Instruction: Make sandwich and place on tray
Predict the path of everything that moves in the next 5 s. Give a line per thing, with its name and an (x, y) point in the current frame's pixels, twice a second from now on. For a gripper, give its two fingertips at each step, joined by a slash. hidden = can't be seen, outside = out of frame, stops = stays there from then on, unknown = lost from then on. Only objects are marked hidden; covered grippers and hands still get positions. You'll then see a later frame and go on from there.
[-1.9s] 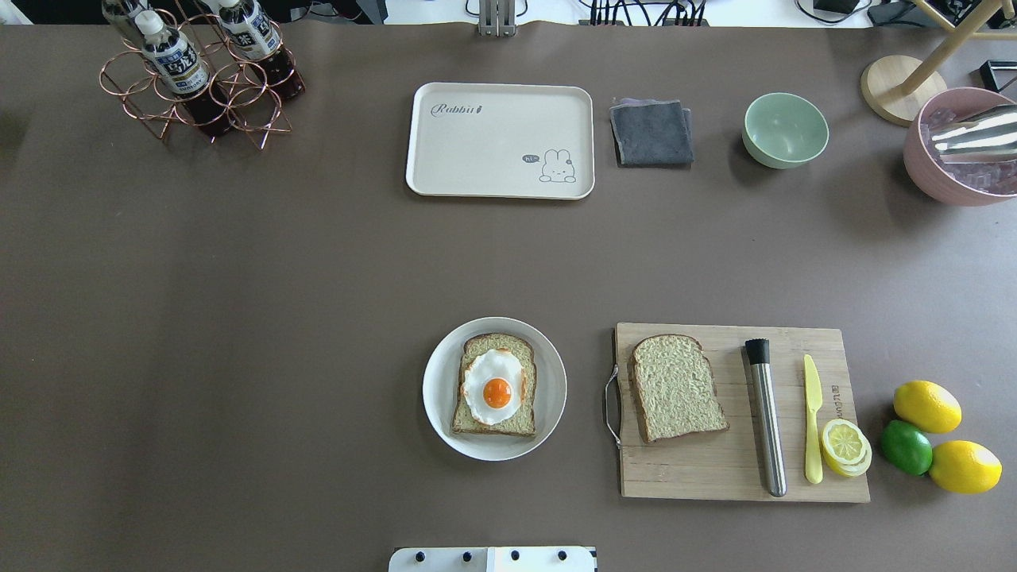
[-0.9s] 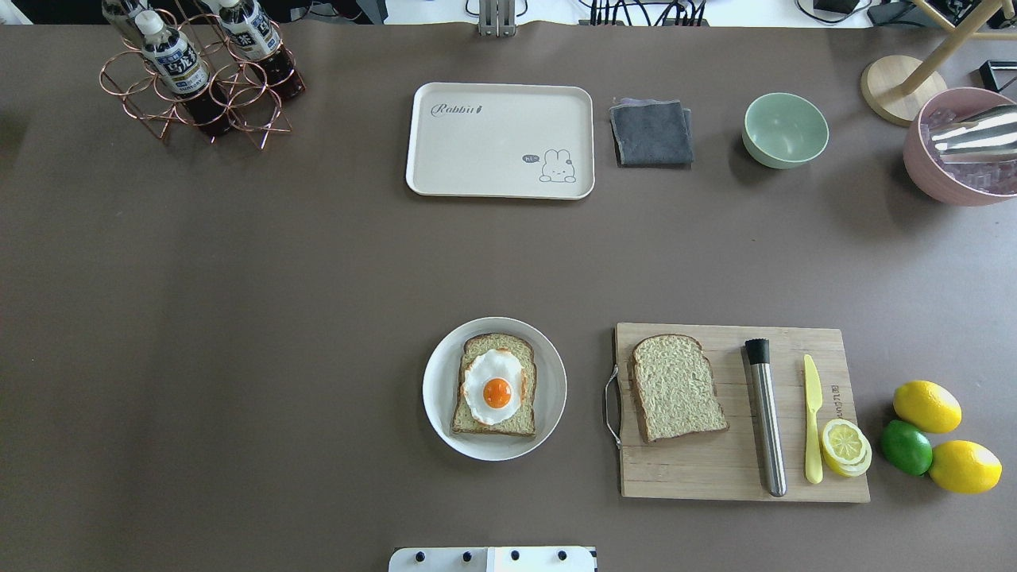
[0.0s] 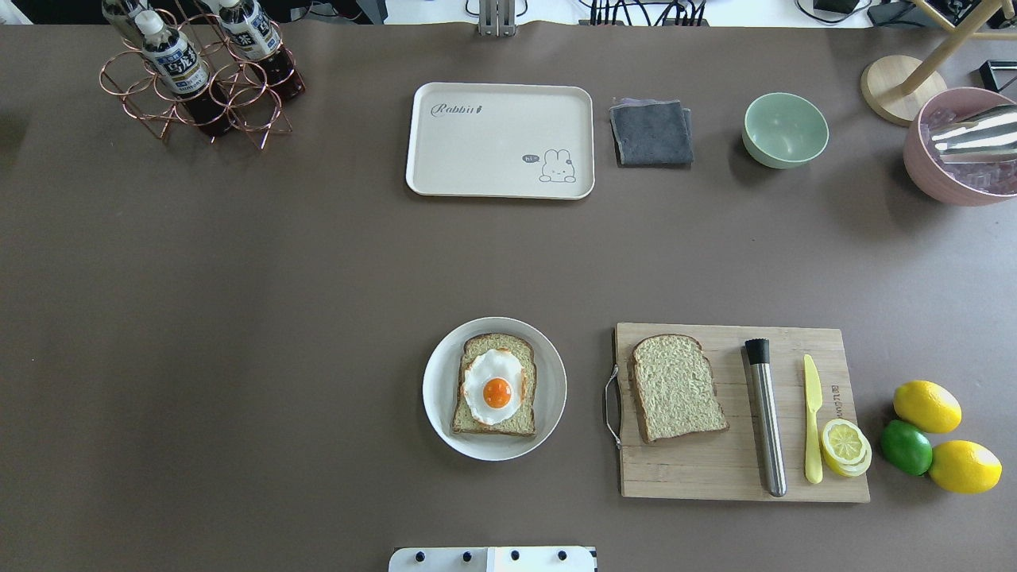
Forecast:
robot's left gripper: outside outside outside outside/(26, 157) (102, 200)/(157, 197) (216, 228)/(272, 219) (262, 248)/(318, 240) (271, 251)/(327, 243) stops
robot's right gripper: outside outside outside outside (955, 243)/outside (821, 267)/(882, 272) (726, 315)/(784, 316) (686, 353)/(743, 349) (679, 370)/(730, 365) stops

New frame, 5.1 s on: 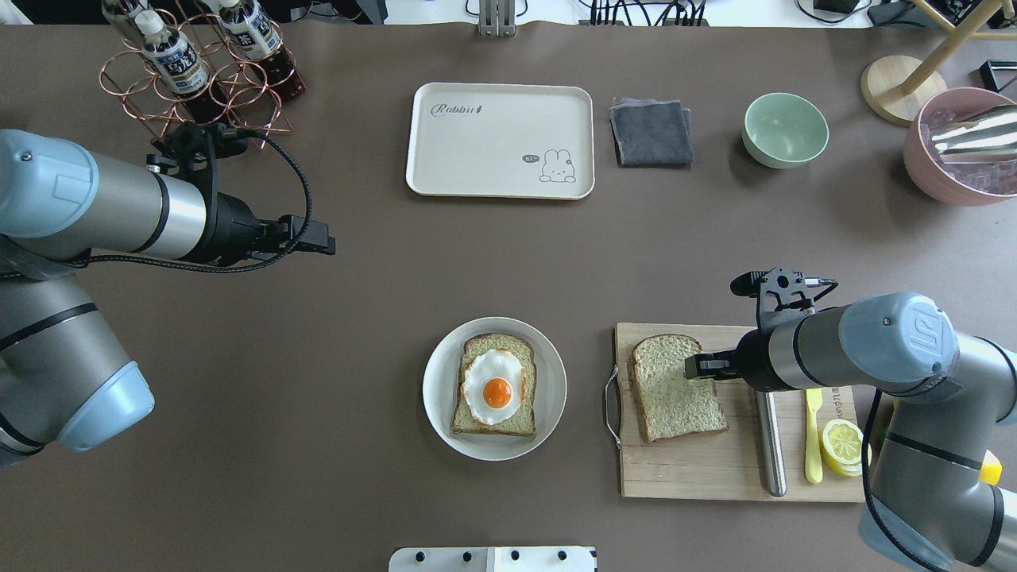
plain bread slice: (677, 386) (675, 386) (673, 386) (665, 383) (638, 353) (568, 340) (507, 386) (482, 394) (486, 387) stops
robot's right gripper: (686, 371)/(724, 369) (691, 370)/(712, 370) (694, 369)/(703, 369) (692, 360)/(694, 361) (676, 331)/(678, 332) (602, 319)/(603, 320) (543, 371)/(545, 372) (515, 383)/(517, 383) (521, 372)/(523, 373) stops

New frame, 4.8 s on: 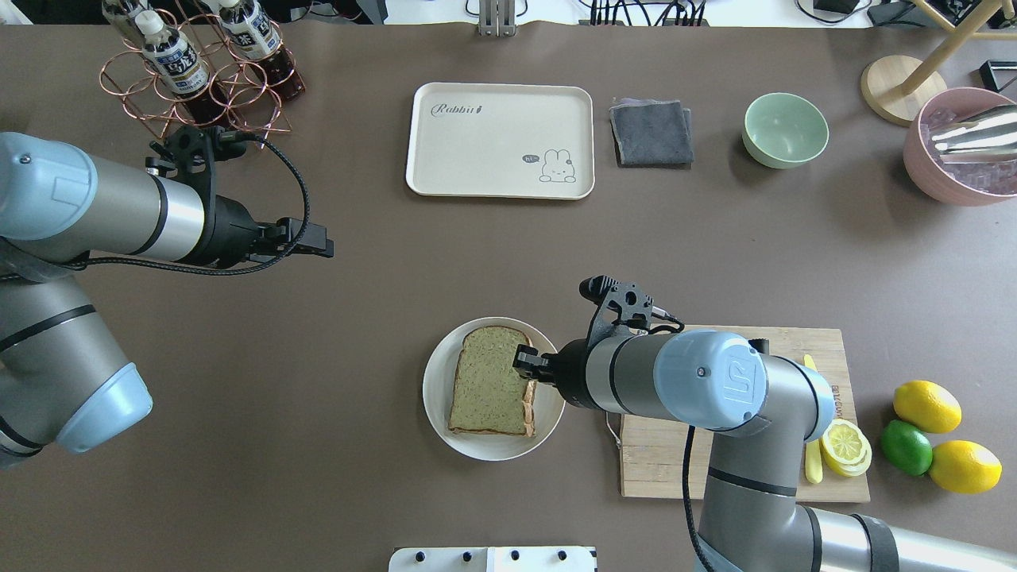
robot's left gripper: (274, 256)/(330, 249) (274, 256)/(330, 249) (274, 256)/(330, 249) (274, 256)/(330, 250) (280, 263)/(336, 255) (319, 316)/(375, 309) (366, 382)/(424, 379) (382, 402)/(440, 400) (385, 380)/(436, 377) (391, 370)/(438, 367) (411, 367)/(444, 365)
robot's right gripper: (526, 369)/(527, 370) (531, 371)/(533, 372) (530, 376)/(533, 376) (518, 370)/(555, 378) (533, 333)/(590, 347) (622, 292)/(683, 303) (768, 289)/(833, 288) (931, 271)/(994, 261) outside outside outside

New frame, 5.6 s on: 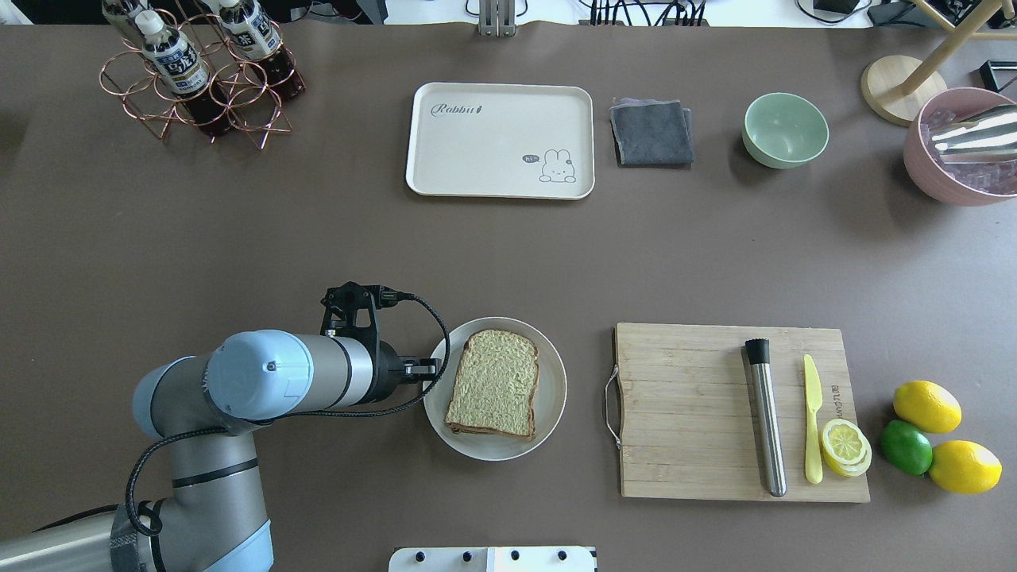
plain bread slice: (493, 383) (493, 383) (493, 383) (493, 379) (490, 363) (492, 299) (494, 235) (496, 171) (504, 140) (512, 113) (511, 117)
round white plate: (494, 388) (494, 388) (494, 388) (494, 385) (490, 369) (491, 307) (493, 243) (494, 181) (502, 148) (508, 121) (506, 126)
bread slice with egg topping: (494, 386) (494, 386) (494, 386) (494, 384) (491, 369) (493, 307) (494, 243) (496, 181) (504, 149) (512, 122) (511, 127)
robot's left gripper: (413, 369)/(438, 368) (417, 372)/(440, 372) (423, 377)/(435, 377) (429, 377)/(430, 377) (424, 362)/(425, 362) (408, 315)/(409, 315) (414, 246)/(416, 245) (428, 178)/(430, 178) (444, 135)/(446, 134) stops

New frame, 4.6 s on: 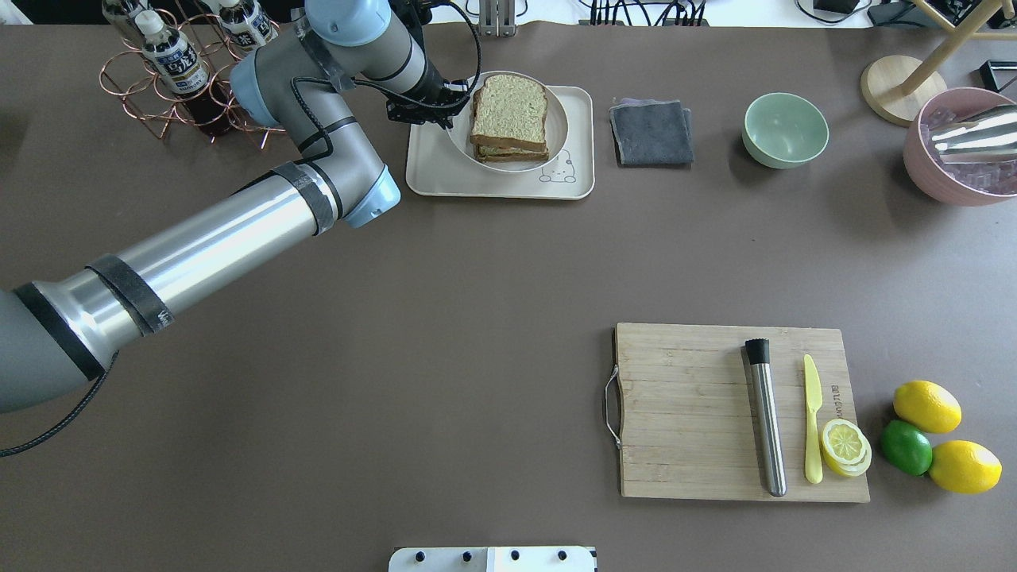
robot's left gripper: (446, 125)/(448, 125) (450, 131)/(451, 131) (440, 139)/(471, 132) (431, 137)/(481, 126) (394, 158)/(445, 146) (290, 202)/(344, 191) (73, 211)/(129, 217) outside outside outside outside

